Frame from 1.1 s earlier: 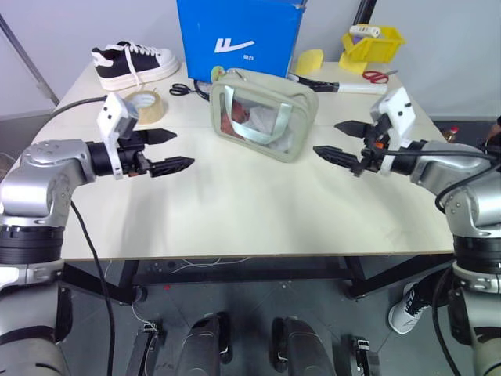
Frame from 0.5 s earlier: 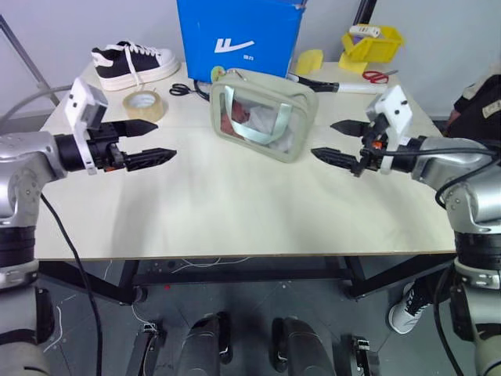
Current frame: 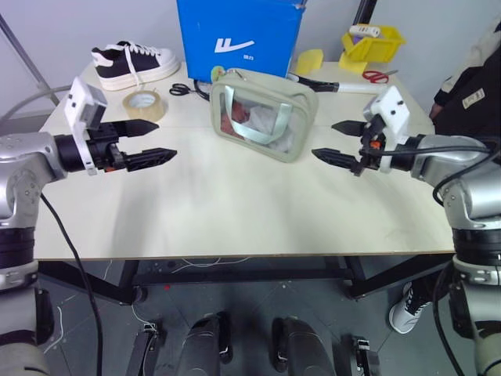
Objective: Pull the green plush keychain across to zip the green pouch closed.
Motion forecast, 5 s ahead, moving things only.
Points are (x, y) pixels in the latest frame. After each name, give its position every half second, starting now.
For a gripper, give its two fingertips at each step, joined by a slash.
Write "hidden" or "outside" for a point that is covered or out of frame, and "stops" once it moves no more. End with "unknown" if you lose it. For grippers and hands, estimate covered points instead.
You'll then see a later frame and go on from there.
green pouch with clear window: (263, 114) (255, 114) (253, 114) (242, 116) (245, 137) (251, 153) (249, 160) (246, 167) (244, 170) (243, 170) (241, 167)
green plush keychain: (218, 74) (211, 74) (209, 72) (185, 76) (180, 103) (188, 118) (180, 130) (175, 143) (172, 146) (171, 144) (164, 141)
left gripper: (178, 152)/(160, 126) (174, 124)/(153, 102) (174, 124)/(151, 102) (176, 128)/(153, 105) (179, 127)/(157, 105) (180, 129)/(158, 107) (179, 133)/(157, 111) (180, 136)/(158, 113) (176, 144)/(156, 123) (173, 149)/(154, 129) (167, 145)/(158, 135)
right gripper: (311, 151)/(330, 126) (272, 118)/(289, 89) (258, 106)/(267, 88) (261, 110)/(267, 99) (266, 138)/(271, 112) (255, 145)/(259, 122) (243, 145)/(249, 132) (242, 161)/(247, 135) (269, 167)/(273, 145) (287, 163)/(291, 152) (285, 160)/(291, 150)

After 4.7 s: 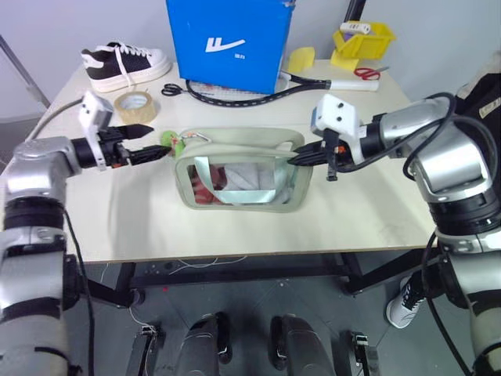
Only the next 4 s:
green plush keychain: (172, 143) (159, 140) (200, 130) (218, 127) (220, 127) (222, 126) (223, 125) (320, 120) (334, 180)
left gripper: (172, 149)/(154, 129) (163, 142)/(161, 139) (208, 132)/(195, 115) (205, 134)/(192, 109) (191, 152)/(185, 140) (192, 162)/(190, 159) (196, 163)/(193, 160) (190, 165)/(188, 162) (191, 167)/(188, 164)
right gripper: (287, 161)/(292, 151) (284, 160)/(290, 150) (284, 160)/(290, 150) (283, 161)/(290, 151) (284, 161)/(290, 151) (259, 154)/(264, 141) (217, 142)/(221, 124) (313, 124)/(320, 114) (330, 182)/(334, 173)

